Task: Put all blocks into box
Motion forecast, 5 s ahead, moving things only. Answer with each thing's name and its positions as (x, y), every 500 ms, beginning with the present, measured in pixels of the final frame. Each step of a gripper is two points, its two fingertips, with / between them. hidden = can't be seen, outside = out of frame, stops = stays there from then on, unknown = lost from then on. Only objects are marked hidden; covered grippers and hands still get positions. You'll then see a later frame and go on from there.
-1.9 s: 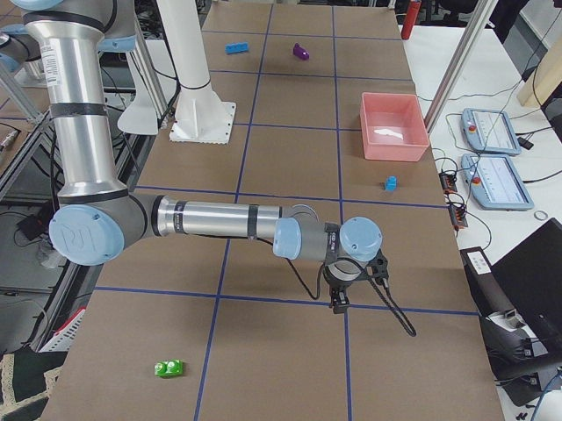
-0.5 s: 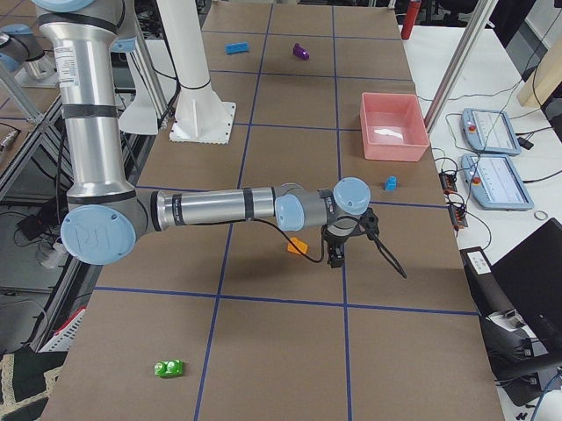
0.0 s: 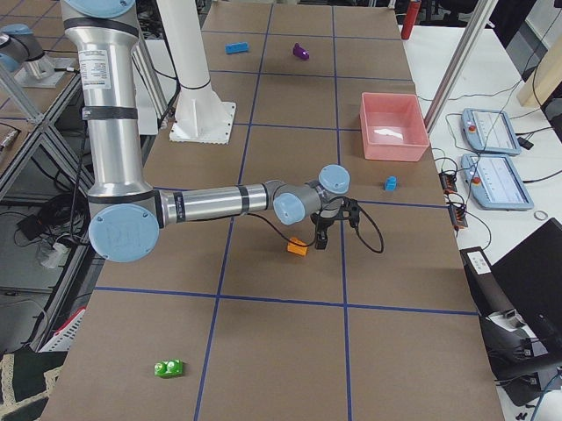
orange block: (298, 246) (298, 246) (302, 241) (316, 227) (329, 213) (350, 183) (377, 144) (384, 118) (391, 96) (399, 86) (397, 97)
purple block: (300, 52) (300, 52) (300, 52) (300, 52) (300, 52) (300, 52) (300, 52) (300, 52) (300, 51) (298, 50) (312, 41)
robot's left gripper: outside outside outside outside (312, 11)/(310, 18) (304, 27)/(299, 36) (302, 38)/(295, 47) (304, 44)/(297, 52) (301, 50)/(296, 56) (298, 52)/(295, 56) (301, 40)/(298, 43)
robot's right gripper: (315, 224)/(316, 247) (300, 233)/(300, 256) (296, 238)/(295, 256) (300, 234)/(299, 242) (317, 216)/(317, 225) (350, 176)/(350, 185) (373, 142)/(374, 151) (383, 113)/(385, 121) (388, 94)/(390, 102) (395, 82)/(397, 89) (401, 85)/(404, 91)

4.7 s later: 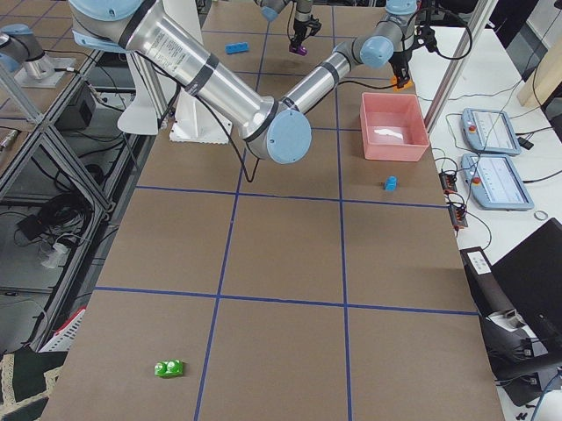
orange block: (402, 82) (395, 104) (387, 125) hidden hidden hidden hidden hidden hidden hidden (384, 135)
purple block: (298, 49) (319, 37) (340, 25) (359, 29) (376, 47) (393, 66) (395, 74) (395, 80) (393, 91) (390, 112) (388, 124)
small blue block: (390, 183) (390, 183) (390, 183) (390, 183) (390, 183) (390, 183) (390, 183) (390, 183) (396, 174) (414, 147) (421, 124)
robot's left gripper: (297, 50)/(294, 53) (305, 36)/(303, 39) (332, 28)/(332, 31) (358, 23)/(359, 25) (388, 43)/(390, 45) (393, 67)/(395, 69) (390, 81)/(392, 83) (389, 83)/(391, 86) (393, 87)/(396, 90) (393, 84)/(399, 90) (382, 59)/(388, 69)
robot's right gripper: (397, 81)/(400, 87) (401, 90)/(404, 96) (401, 100)/(406, 109) (408, 99)/(415, 117) (400, 146)/(411, 162) (390, 165)/(400, 180) (388, 176)/(397, 191) (385, 181)/(392, 195) (390, 185)/(393, 191) (409, 163)/(412, 169) (417, 122)/(419, 128)

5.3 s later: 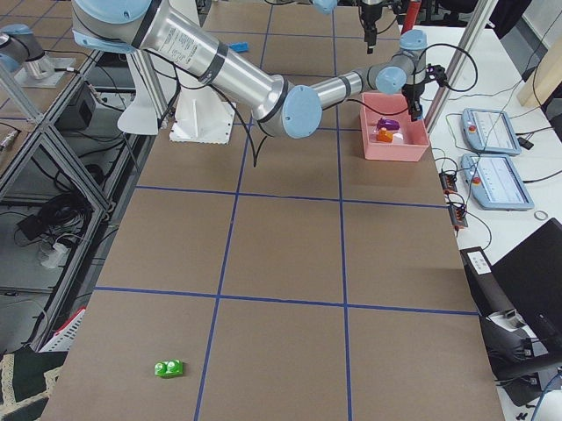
small blue block: (416, 114) (407, 126) (399, 138) stops
robot's left gripper: (362, 38)/(364, 49) (328, 17)/(326, 29) (296, 6)/(295, 18) (281, 6)/(283, 16) (268, 13)/(271, 23) (257, 30)/(260, 39) (246, 35)/(249, 45) (240, 37)/(242, 47) (239, 38)/(241, 48) stops
robot's right gripper: (410, 115)/(412, 120) (402, 115)/(404, 121) (400, 114)/(403, 121) (401, 105)/(407, 120) (404, 91)/(410, 107) (400, 94)/(404, 111) (393, 96)/(397, 113) (390, 96)/(394, 114) (381, 102)/(384, 120) (352, 112)/(354, 129) (335, 130)/(338, 146)

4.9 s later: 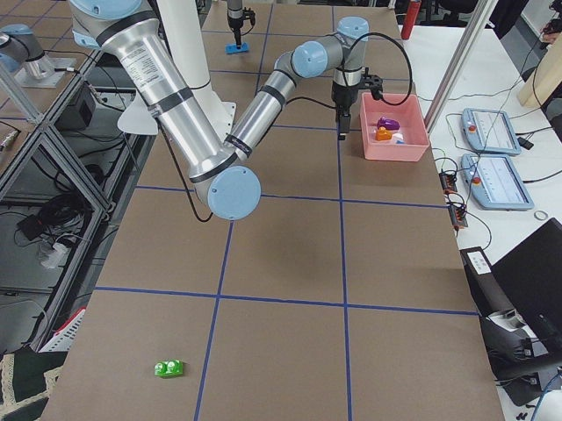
long blue block: (236, 48) (236, 48) (236, 45) (239, 44) (242, 43) (251, 46) (265, 50) (289, 55) (312, 59) (322, 65) (332, 71)
robot's left gripper: (236, 40)/(238, 50) (236, 45)/(237, 49) (236, 44)/(236, 47) (235, 40)/(236, 42) (240, 41)/(241, 43) (251, 44)/(252, 46) (265, 52)/(267, 53) (288, 52)/(290, 53) (311, 58)/(313, 59) (316, 60)/(319, 61) (324, 65)/(327, 66)
robot's right gripper: (337, 126)/(340, 143) (328, 144)/(333, 161) (329, 155)/(335, 172) (328, 169)/(337, 188) (327, 196)/(338, 217) (297, 253)/(307, 279) (247, 300)/(254, 332) (208, 326)/(211, 359) (186, 353)/(188, 388) (174, 356)/(174, 391) (175, 358)/(174, 385)

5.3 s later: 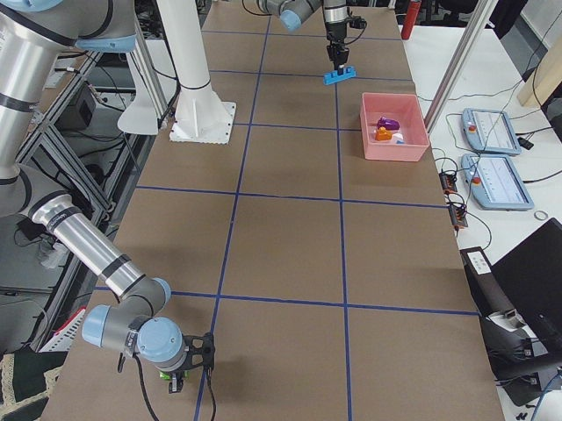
long blue block: (339, 75) (364, 88) (386, 102) (382, 122) (382, 127) (381, 131) stops
green block: (172, 371) (211, 345) (253, 318) (323, 269) (347, 204) (371, 140) (385, 122) (396, 119) (401, 127) (406, 134) (407, 134)
robot's left gripper: (337, 73)/(340, 74) (366, 89)/(369, 90) (384, 99)/(388, 99) (387, 94)/(395, 96) (381, 68)/(395, 70) (365, 42)/(373, 47) (348, 22)/(351, 30) (335, 10)/(336, 19) (332, 6)/(333, 16) outside/(328, 10) outside/(315, 6)
robot's right gripper: (182, 363)/(182, 376) (199, 348)/(199, 361) (259, 314)/(260, 327) (336, 256)/(339, 268) (372, 175)/(374, 184) (379, 125)/(381, 133) (393, 116)/(395, 123) (399, 112)/(401, 118) (399, 103)/(406, 116) (400, 121)/(410, 139) (391, 175)/(402, 197)

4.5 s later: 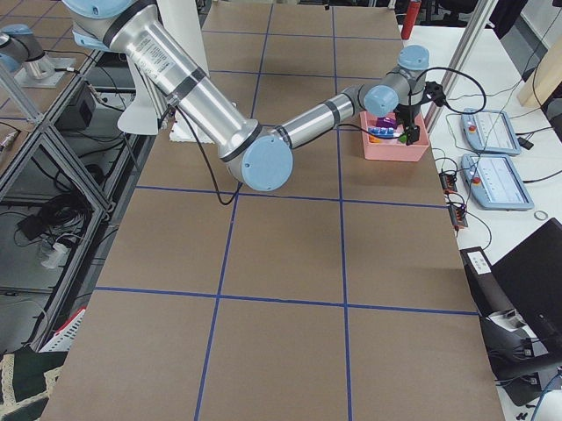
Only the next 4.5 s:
robot's left gripper: outside/(327, 9) outside/(314, 6) outside/(303, 3) outside outside stops
robot's right gripper: (399, 123)/(410, 141) (390, 177)/(401, 199) (350, 239)/(362, 266) (322, 268)/(329, 299) (305, 275)/(307, 308) (296, 284)/(299, 317) (312, 271)/(316, 303) (318, 265)/(321, 297) stops

